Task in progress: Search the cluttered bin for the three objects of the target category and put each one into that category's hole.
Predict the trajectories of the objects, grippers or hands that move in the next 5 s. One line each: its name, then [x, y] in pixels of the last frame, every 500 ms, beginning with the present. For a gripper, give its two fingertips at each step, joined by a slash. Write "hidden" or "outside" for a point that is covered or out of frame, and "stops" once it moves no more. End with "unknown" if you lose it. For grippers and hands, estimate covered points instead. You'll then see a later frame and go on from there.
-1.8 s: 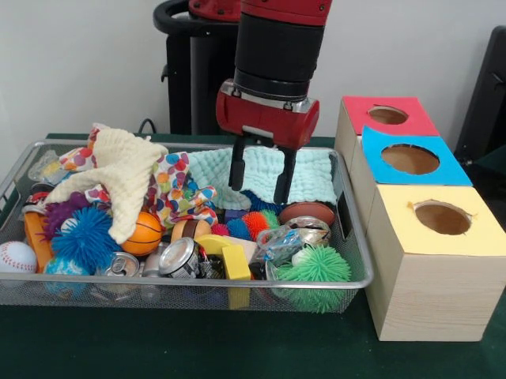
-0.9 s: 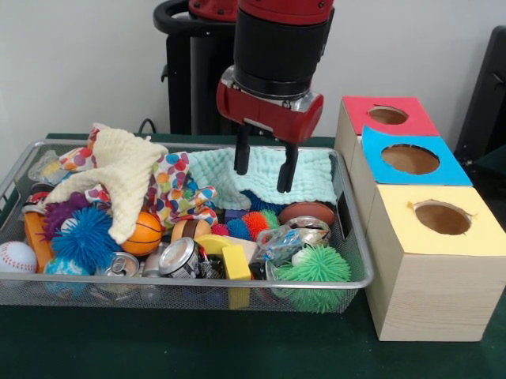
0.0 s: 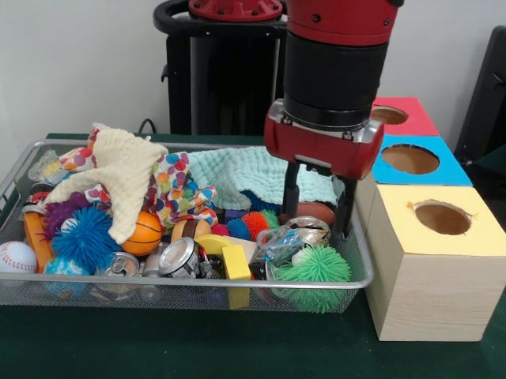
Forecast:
gripper: [325, 227]/[288, 216] [340, 242]/[302, 231] [332, 265]/[296, 253] [327, 271]/[292, 259] [325, 277]/[291, 265] [323, 280]/[290, 268] [324, 277]/[290, 265] [328, 268]/[293, 256] [330, 258]/[296, 247] stops

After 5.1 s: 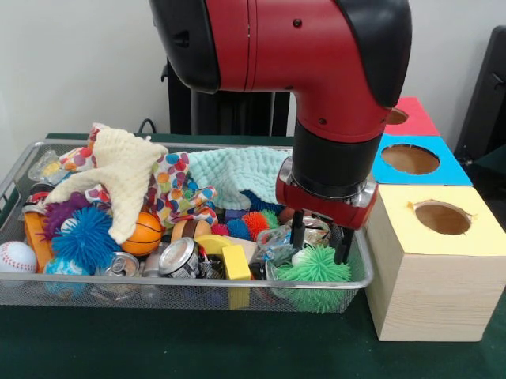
green spiky ball with eyes: [315, 278] [315, 278] [315, 278] [315, 278] [314, 279] [312, 279] [308, 271] [297, 253] [283, 221] [270, 187] [264, 152]
crushed clear plastic bottle: [279, 246] [279, 246] [279, 246] [278, 247] [278, 249] [278, 248] [276, 242] hidden [294, 261] stops
crushed black can: [270, 278] [270, 278] [270, 278] [270, 278] [270, 278] [269, 277] [265, 274] [259, 264] [262, 268] [266, 274] [266, 273]
gripper: [329, 257]/[297, 246] [327, 263]/[297, 252] [329, 267]/[299, 257] [324, 270]/[295, 260] [316, 275]/[293, 267] [302, 274]/[302, 274] [297, 268]/[297, 268] [285, 240]/[285, 240] [275, 199]/[275, 199] [267, 165]/[267, 165] [256, 133]/[256, 133]

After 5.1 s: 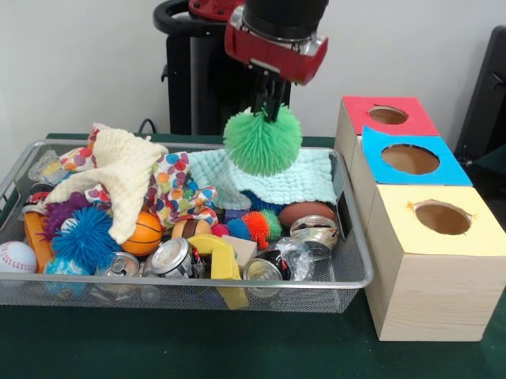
green spiky ball with eyes: [263, 141] [260, 202] [275, 230] [274, 235] stops
crushed clear plastic bottle: [294, 259] [294, 259] [300, 266] [304, 270] stops
gripper: [258, 113]/[258, 113] [279, 92]/[258, 84] [286, 114]/[256, 105] [269, 143]/[240, 134] [263, 161]/[236, 152] [249, 175]/[221, 166] [233, 185]/[205, 178] [229, 188]/[199, 183] [211, 186]/[180, 183] [192, 185]/[160, 182] [181, 203]/[148, 201]

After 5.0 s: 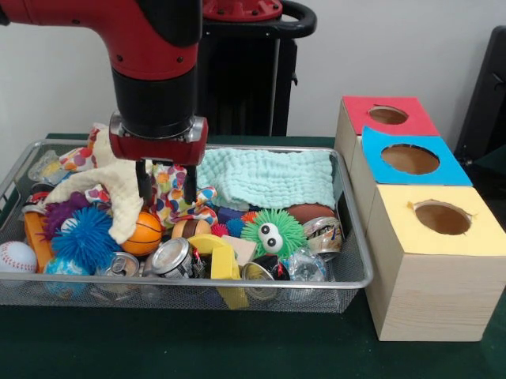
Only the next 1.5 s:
gripper: [183, 198]/[150, 196] [173, 224]/[140, 223] [167, 232]/[134, 232] [158, 231]/[125, 231]

